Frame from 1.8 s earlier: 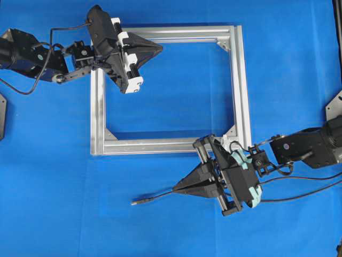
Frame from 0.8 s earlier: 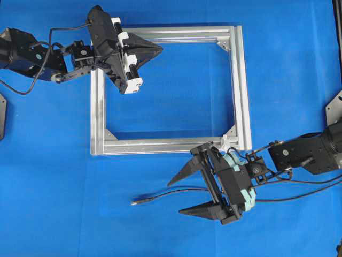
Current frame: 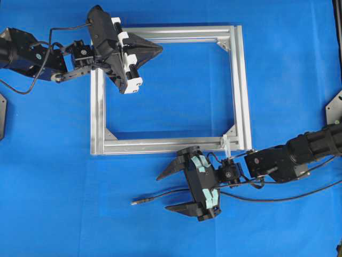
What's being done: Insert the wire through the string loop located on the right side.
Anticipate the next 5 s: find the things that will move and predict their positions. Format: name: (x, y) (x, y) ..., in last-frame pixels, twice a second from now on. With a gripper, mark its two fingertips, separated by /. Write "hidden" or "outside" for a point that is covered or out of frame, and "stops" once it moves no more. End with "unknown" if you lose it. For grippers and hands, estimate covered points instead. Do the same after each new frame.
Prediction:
black wire with plug: (237, 198) (237, 195) (237, 193) (236, 193) (236, 193) (237, 192) (241, 190) (247, 187) (271, 172) (290, 161) (288, 146)
robot's right gripper: (161, 212)/(154, 179) (158, 202)/(155, 187) (156, 194)/(156, 193) (155, 195)/(155, 194) (156, 195)/(156, 195) (156, 195)/(156, 195) (156, 196)/(156, 195) (181, 192)/(181, 192) (242, 179)/(242, 178) (268, 168)/(268, 167) (263, 151)/(263, 151)

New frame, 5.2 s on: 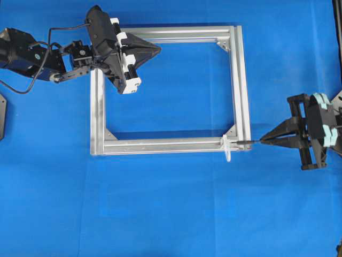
black wire with plug: (287, 138) (287, 138) (287, 138) (287, 138) (287, 138) (285, 140) (281, 142) (274, 145) stops
robot's left gripper: (157, 50)/(157, 52) (157, 50)/(157, 52) (157, 50)/(157, 52) (157, 50)/(157, 52) (157, 50)/(157, 52) (157, 50)/(157, 52) (157, 50)/(157, 52) (157, 50)/(157, 53) (160, 65)/(160, 67) (158, 131)/(158, 134) (163, 141)/(163, 143)
robot's right gripper: (261, 142)/(261, 142) (261, 142)/(260, 141) (260, 142)/(260, 141) (260, 142)/(260, 141) (260, 142)/(260, 141) (260, 142)/(260, 141) (247, 143)/(247, 143) (230, 145)/(230, 145) stops

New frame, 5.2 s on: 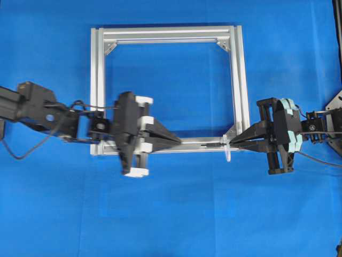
black wire with plug: (273, 146) (273, 146) (273, 146) (273, 146) (273, 146) (273, 146) (273, 146) (273, 146) (272, 146) (266, 149) (251, 152)
robot's left gripper: (178, 144)/(178, 146) (215, 144)/(215, 147) (216, 133)/(216, 159) (213, 132)/(213, 166) (211, 133)/(210, 167) (211, 134)/(210, 167) (211, 138)/(211, 162) (213, 146)/(213, 151) (213, 146)/(213, 151) (204, 146)/(203, 151) (157, 143)/(156, 148)
robot's right gripper: (230, 145)/(230, 145) (230, 145)/(230, 145) (230, 145)/(230, 145) (230, 145)/(230, 145) (230, 145)/(230, 145) (230, 145)/(230, 145) (229, 145)/(229, 145) (230, 145)/(230, 145) (230, 146)/(230, 144) (232, 162)/(229, 128) (233, 163)/(230, 128)

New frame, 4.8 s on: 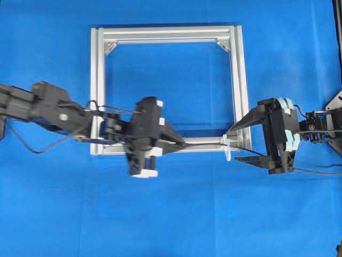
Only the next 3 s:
black wire with plug: (256, 153) (241, 152) (226, 150) (211, 149) (216, 148) stops
robot's left gripper: (180, 144)/(179, 150) (120, 144)/(119, 149) (80, 136)/(79, 141) (77, 131)/(75, 145) (80, 123)/(75, 150) (82, 121)/(76, 150) (81, 117)/(75, 146)
robot's right gripper: (233, 163)/(230, 128) (233, 163)/(230, 128) (233, 163)/(230, 128) (233, 164)/(230, 129) (234, 163)/(231, 128) (240, 161)/(236, 124) (245, 161)/(239, 122)

